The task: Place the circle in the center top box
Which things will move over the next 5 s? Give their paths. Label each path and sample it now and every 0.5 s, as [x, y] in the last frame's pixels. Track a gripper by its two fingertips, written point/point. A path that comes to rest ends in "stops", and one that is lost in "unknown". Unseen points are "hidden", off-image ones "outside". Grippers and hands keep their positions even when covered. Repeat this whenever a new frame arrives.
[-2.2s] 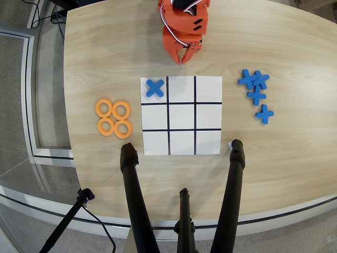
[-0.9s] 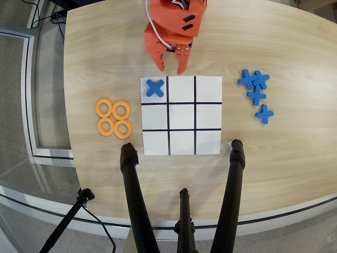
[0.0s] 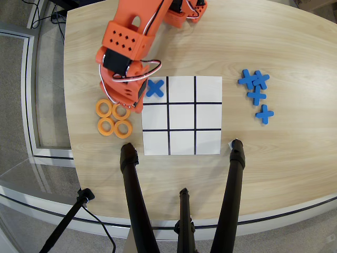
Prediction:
orange ring: [121, 111] [121, 111] [121, 111] [121, 106] [121, 105] hidden hidden hidden [147, 115] [172, 123] hidden
gripper: [125, 104]/[139, 111] [121, 112]/[133, 120] [124, 109]/[136, 116] [127, 104]/[139, 111] [127, 96]/[140, 103] [126, 83]/[136, 88] [125, 85]/[127, 86] [123, 86]/[124, 86] [146, 115]/[148, 116] [186, 125]/[188, 126] [187, 134]/[189, 135]

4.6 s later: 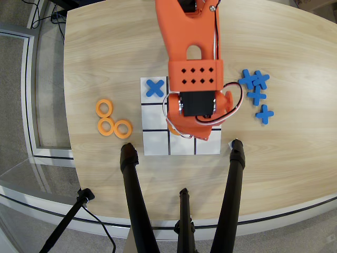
orange ring: [178, 124] hidden hidden hidden hidden hidden [182, 142] stops
gripper: [187, 126]/[190, 127] [187, 135]/[189, 136] [189, 140]/[191, 141] [190, 144]/[192, 145] [190, 145]/[192, 146] [190, 149]/[199, 153] [175, 136]/[187, 140] [178, 89]/[191, 91] [180, 73]/[191, 74] [182, 71]/[190, 70] [184, 62]/[184, 62]

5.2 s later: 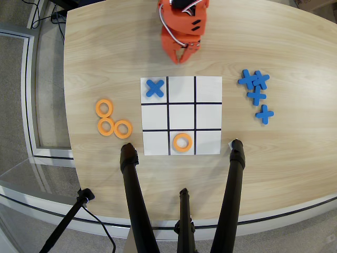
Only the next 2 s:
gripper: [177, 61]/[177, 61] [136, 36]/[136, 36] [131, 14]/[131, 14] stops

